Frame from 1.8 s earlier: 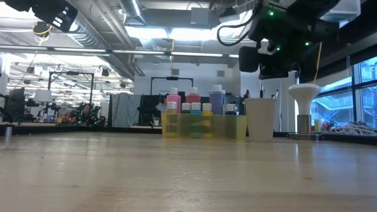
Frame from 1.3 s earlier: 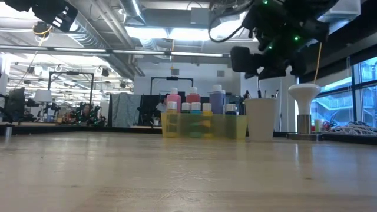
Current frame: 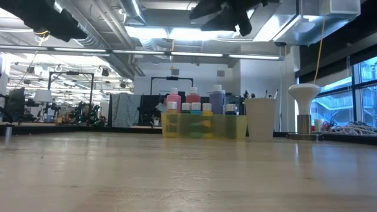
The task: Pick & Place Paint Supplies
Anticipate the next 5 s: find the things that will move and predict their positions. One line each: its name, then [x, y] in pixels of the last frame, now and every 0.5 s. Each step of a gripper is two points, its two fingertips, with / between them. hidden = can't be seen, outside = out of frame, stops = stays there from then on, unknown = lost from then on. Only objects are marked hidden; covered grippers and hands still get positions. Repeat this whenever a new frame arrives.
robot's left gripper: [86, 38]/[78, 33] [88, 34]/[81, 28] [89, 37]/[78, 30] [78, 16]/outside outside outside outside outside outside [6, 15]/outside [10, 40]/outside
robot's right gripper: [191, 18]/[202, 29] [191, 29]/[203, 40] [189, 34]/[201, 45] [189, 34]/[201, 45] [189, 35]/[201, 45] [193, 40]/[205, 50] stops

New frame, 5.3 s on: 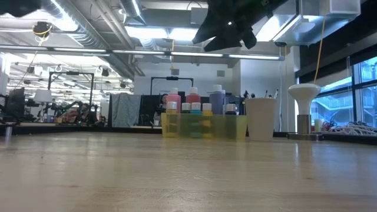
robot's right gripper: [194, 42]/[206, 50] [185, 47]/[198, 59] outside/[176, 12] outside/[171, 22] outside/[169, 8] outside/[169, 9] outside/[169, 7] outside/[168, 10] outside/[168, 10] stops

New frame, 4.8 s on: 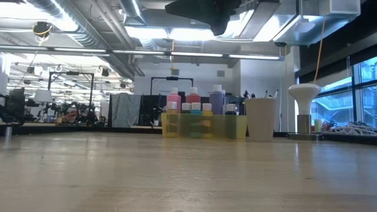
robot's right gripper: outside/[168, 9] outside/[168, 9] outside/[168, 9] outside/[167, 7] outside/[168, 7] outside/[168, 8] outside/[168, 8] outside/[168, 8] outside/[168, 10] outside outside

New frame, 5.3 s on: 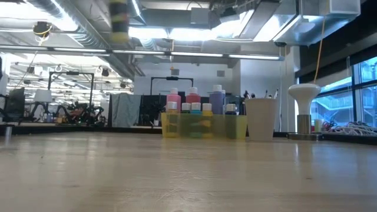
yellow and black striped sponge: [119, 20] [154, 45] [163, 80] [165, 88] [167, 95] [170, 103] [170, 113] [170, 116] stops
robot's left gripper: outside [153, 31]/[151, 28] [163, 66]/[162, 64] [166, 75]/[166, 74] [170, 77]/[170, 76] [170, 93]/[170, 92] [171, 104]/[171, 103] [171, 107]/[171, 106] [171, 107]/[171, 106] [163, 86]/[163, 84] [140, 43]/[139, 39]
robot's right gripper: outside outside outside [213, 34]/[221, 19] [212, 52]/[219, 38] [212, 56]/[219, 42] [216, 60]/[222, 46] [217, 62]/[224, 48] [218, 62]/[224, 48] [221, 57]/[227, 42] [227, 54]/[232, 42]

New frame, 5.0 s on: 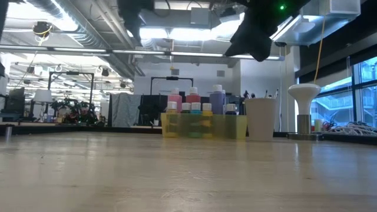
robot's left gripper: [140, 43]/[139, 39] [120, 11]/[119, 8] [86, 25]/[85, 25] [83, 18]/[83, 18] [95, 21]/[95, 21] [104, 38]/[104, 38] [106, 58]/[106, 58] stops
robot's right gripper: [227, 54]/[232, 42] [230, 58]/[235, 46] [245, 53]/[245, 52] [269, 45]/[269, 45] [265, 44]/[265, 44] [265, 69]/[265, 69] [266, 80]/[266, 80] [268, 89]/[268, 89] [271, 89]/[271, 89] [282, 58]/[282, 58] [293, 31]/[293, 31]

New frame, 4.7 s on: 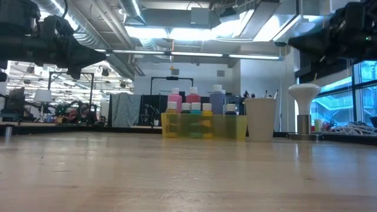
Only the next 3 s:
robot's right gripper: [288, 42]/[288, 42] [293, 32]/[293, 32] stops

